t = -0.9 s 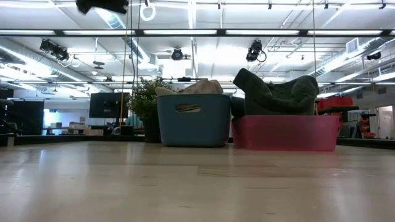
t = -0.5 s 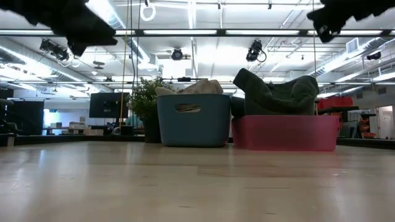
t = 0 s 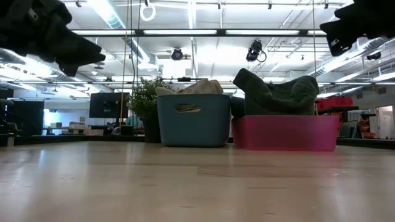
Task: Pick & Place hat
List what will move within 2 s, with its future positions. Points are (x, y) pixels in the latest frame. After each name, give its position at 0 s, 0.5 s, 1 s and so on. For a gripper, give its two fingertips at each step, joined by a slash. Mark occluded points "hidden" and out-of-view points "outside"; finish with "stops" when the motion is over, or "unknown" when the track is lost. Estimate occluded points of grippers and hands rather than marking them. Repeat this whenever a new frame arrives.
robot's left gripper: (106, 56)/(102, 49) (103, 61)/(98, 55) (101, 56)/(95, 48) (98, 51)/(90, 44) (97, 59)/(89, 52)
robot's right gripper: (335, 13)/(321, 26) (341, 30)/(326, 41) (342, 43)/(327, 53) stops

